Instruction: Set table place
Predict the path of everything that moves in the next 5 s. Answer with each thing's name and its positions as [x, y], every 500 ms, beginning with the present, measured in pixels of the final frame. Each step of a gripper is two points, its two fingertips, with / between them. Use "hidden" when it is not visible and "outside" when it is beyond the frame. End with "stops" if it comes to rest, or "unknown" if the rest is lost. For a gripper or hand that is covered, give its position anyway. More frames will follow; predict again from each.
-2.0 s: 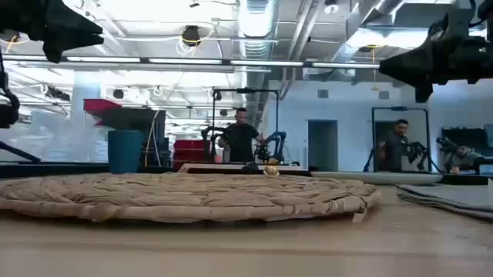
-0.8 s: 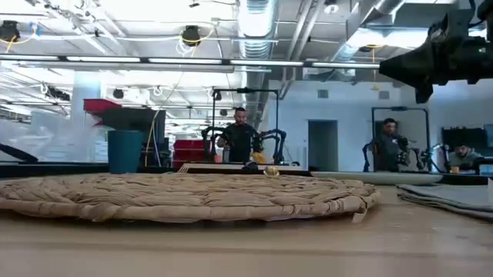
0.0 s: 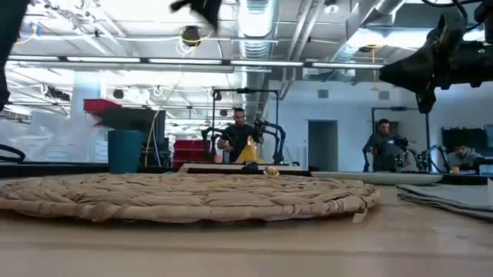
left gripper: [213, 29]/[217, 35] [242, 103]/[247, 103] [238, 126]/[252, 124] [230, 140]/[248, 138] [223, 155]/[244, 154] [217, 170]/[240, 169] [217, 173]/[231, 172] [218, 173]/[222, 172] [232, 151]/[236, 151] [246, 130]/[249, 129] [258, 118]/[263, 117]
right gripper: [379, 78]/[380, 70] [379, 84]/[380, 75] [380, 91]/[381, 82] [381, 93]/[382, 85] [381, 94]/[382, 86] [382, 95]/[383, 87] [382, 96]/[383, 88] [383, 98]/[384, 89] [386, 95]/[387, 87] [388, 93]/[390, 84] [391, 92]/[393, 82]

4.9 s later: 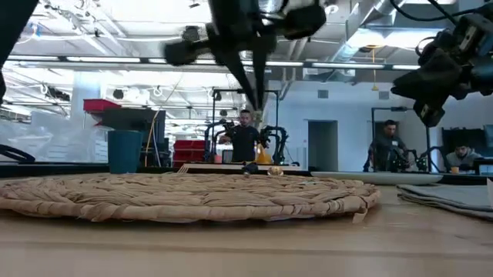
metal table knife: [258, 116] [253, 149] [249, 175] [248, 175] [248, 175] [246, 171] [243, 162] [252, 165] [265, 171] [277, 177] [287, 181]
round woven placemat: [183, 196] [183, 196] [183, 196] [183, 196] [183, 196] [183, 197] [183, 198] [183, 198] [184, 198] [184, 199] [196, 200]
left gripper: [257, 112]/[260, 112] [265, 139]/[272, 137] [258, 160]/[274, 157] [239, 160]/[267, 159] [239, 171]/[265, 171] [236, 172]/[254, 172] [234, 161]/[245, 161] [245, 167]/[256, 166] [258, 176]/[271, 175] [272, 185]/[286, 184] [263, 169]/[298, 166]
right gripper: [391, 91]/[393, 82] [391, 95]/[395, 82] [393, 100]/[399, 83] stops

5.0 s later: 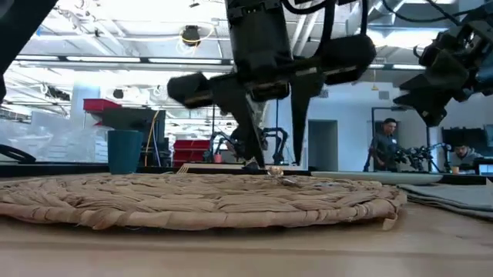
left gripper: [263, 169]/[298, 166] [239, 66]/[260, 56] [149, 33]/[162, 19] [110, 16]/[112, 8] [109, 14]/[104, 10] [109, 13]/[105, 10] [109, 13]/[105, 10] [109, 12]/[106, 9] [183, 89]/[226, 51] [283, 116]/[290, 115] [278, 137]/[286, 136]
right gripper: [393, 102]/[399, 87] [346, 53]/[344, 44] [305, 123]/[298, 120] [295, 147]/[287, 145] [287, 152]/[277, 146] [276, 161]/[263, 151] [283, 158]/[272, 150] [320, 148]/[313, 144] [336, 83]/[330, 78] [386, 61]/[381, 56] [401, 61]/[396, 55]

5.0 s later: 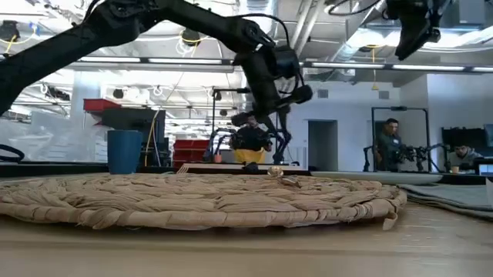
left gripper: [278, 137]/[286, 136] [247, 121]/[252, 120] [227, 107]/[231, 106] [225, 95]/[229, 94] [223, 83]/[227, 82] [221, 70]/[225, 70] [216, 53]/[220, 53] [209, 36]/[212, 35] [206, 30]/[210, 29] stops
right gripper: [401, 61]/[396, 55] [378, 91]/[375, 87] [355, 116]/[352, 112] [331, 133]/[328, 130] [306, 150]/[303, 147] [293, 164]/[290, 162] [294, 172]/[291, 169] [278, 169]/[274, 165] [280, 156]/[276, 152] [288, 155]/[282, 152] [293, 161]/[282, 158]

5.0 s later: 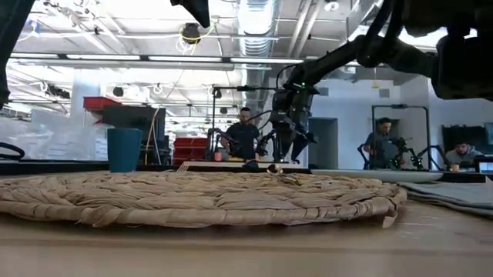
gold spoon with green handle: [276, 172] [276, 172] [276, 172] [276, 172] [276, 172] [283, 170] [298, 127] [307, 119] [307, 129] [315, 151] [319, 161]
left gripper: [205, 28]/[209, 27] [205, 28]/[209, 27] [206, 28]/[210, 27] [206, 28]/[210, 27] [206, 28]/[210, 27] [206, 29]/[210, 27] [195, 33]/[199, 31] [173, 44]/[177, 42] [163, 50]/[167, 48] stops
right gripper: [293, 161]/[282, 158] [288, 167]/[278, 164] [284, 169]/[276, 167] [280, 169]/[275, 167] [278, 170]/[274, 168] [285, 166]/[281, 165] [297, 121]/[294, 119] [311, 116]/[307, 113] [311, 127]/[307, 124] [319, 144]/[315, 142] [321, 148]/[316, 145]

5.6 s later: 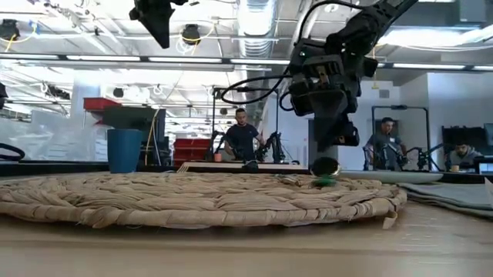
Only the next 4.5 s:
left gripper: [164, 48]/[168, 47] [167, 48]/[171, 47] [167, 48]/[171, 47] [166, 48]/[169, 47] [166, 48]/[169, 47] [165, 49]/[169, 47] [161, 50]/[165, 49] [163, 50]/[167, 49] [176, 49]/[180, 48] [176, 68]/[180, 66]
right gripper: [323, 152]/[317, 150] [351, 170]/[345, 164] [343, 167]/[337, 162] [330, 167]/[326, 163] [343, 166]/[338, 163] [341, 167]/[336, 163] [328, 169]/[324, 165] [337, 163]/[332, 159] [366, 156]/[362, 153] [377, 154]/[367, 148]

